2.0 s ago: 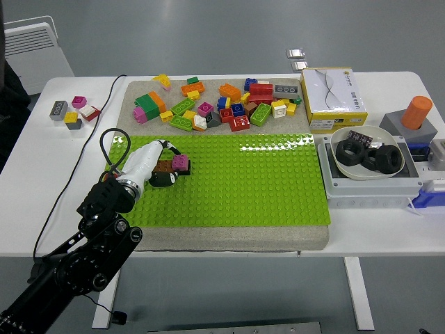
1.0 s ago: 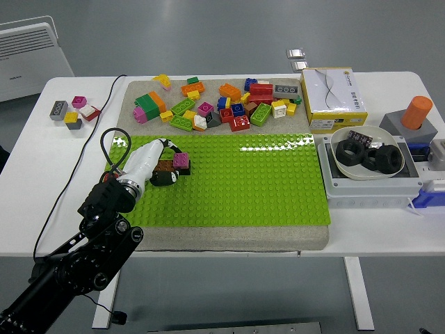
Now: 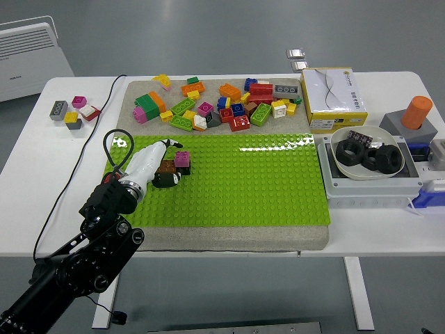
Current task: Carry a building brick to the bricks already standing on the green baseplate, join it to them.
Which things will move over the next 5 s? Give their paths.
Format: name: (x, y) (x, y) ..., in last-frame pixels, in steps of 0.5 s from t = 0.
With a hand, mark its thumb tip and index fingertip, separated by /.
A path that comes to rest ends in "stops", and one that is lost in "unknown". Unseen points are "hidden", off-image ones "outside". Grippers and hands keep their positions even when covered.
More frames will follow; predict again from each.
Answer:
white and black robot hand: (179, 173)/(183, 146) (186, 163)/(191, 141) (188, 170)/(181, 154) (188, 171)/(181, 156) (189, 173)/(183, 158) (188, 175)/(181, 159) (189, 177)/(182, 160) (188, 178)/(182, 161) (181, 173)/(175, 156) (162, 160)/(156, 144) (143, 165)/(137, 150)

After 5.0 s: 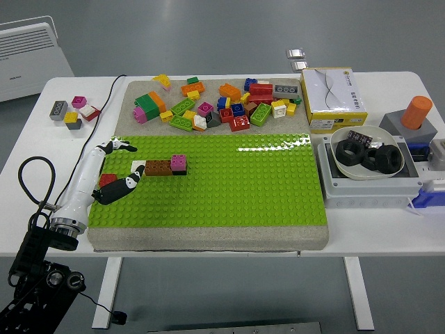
white and black robot hand: (143, 165)/(137, 150) (133, 173)/(138, 161) (133, 172)/(140, 162) (127, 170)/(134, 161) (122, 169)/(129, 160) (124, 172)/(130, 155) (131, 184)/(126, 153) (120, 186)/(118, 153) (105, 189)/(112, 166) (107, 184)/(115, 169) (107, 183)/(116, 170)

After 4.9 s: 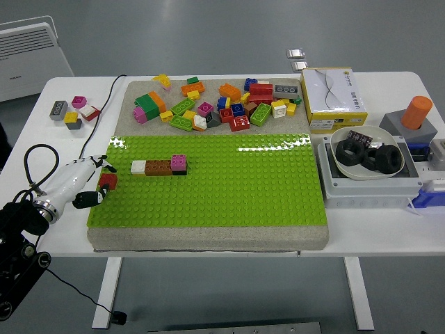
red square brick: (108, 182) (108, 182) (108, 182) (108, 182) (108, 182) (109, 179) (124, 165) (151, 158) (164, 159) (162, 157) (164, 161)
pink square brick: (79, 102) (79, 102) (78, 99) hidden hidden (18, 163) hidden (108, 185) stops
white and black robot hand: (108, 184)/(116, 171) (106, 181)/(115, 166) (103, 186)/(112, 166) (104, 187)/(113, 168) (105, 188)/(113, 171) (106, 184)/(113, 170) (121, 171)/(127, 156) (147, 164)/(153, 149) (160, 165)/(166, 149) (158, 164)/(164, 148) (161, 166)/(166, 152)
human hand: outside (33, 79)/(46, 74) (73, 97)/(86, 96) (43, 100)/(53, 99) (22, 127)/(32, 131) (13, 159)/(22, 167) (25, 163)/(33, 171) (62, 167)/(71, 175) (38, 103)/(50, 107) outside outside

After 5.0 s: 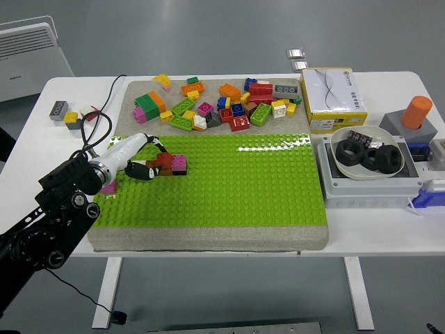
white and black robot hand: (161, 166)/(166, 152) (166, 166)/(172, 152) (162, 165)/(168, 151) (165, 167)/(172, 152) (168, 168)/(174, 153) stops

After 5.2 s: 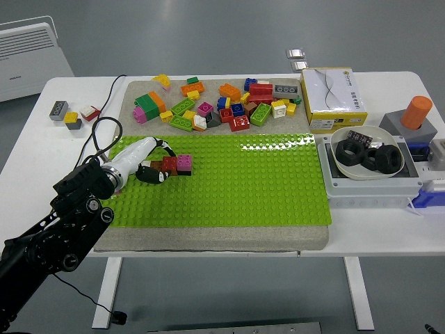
white and black robot hand: (170, 171)/(175, 156) (170, 173)/(175, 156) (170, 175)/(175, 154) (166, 163)/(172, 138) (170, 173)/(167, 144) (182, 181)/(172, 155) (181, 183)/(169, 158) (181, 185)/(169, 159) stops

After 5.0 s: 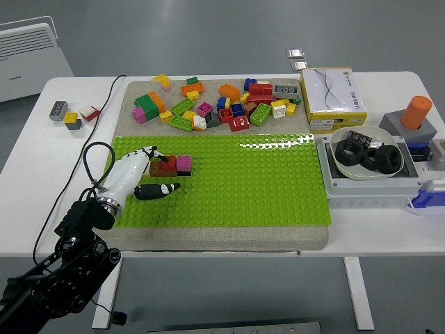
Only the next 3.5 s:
white and black robot hand: (180, 185)/(168, 161) (179, 186)/(167, 161) (178, 184)/(166, 160) (181, 181)/(169, 159) (183, 180)/(172, 160) (178, 179)/(168, 159) (162, 170)/(152, 152) (125, 168)/(114, 149)

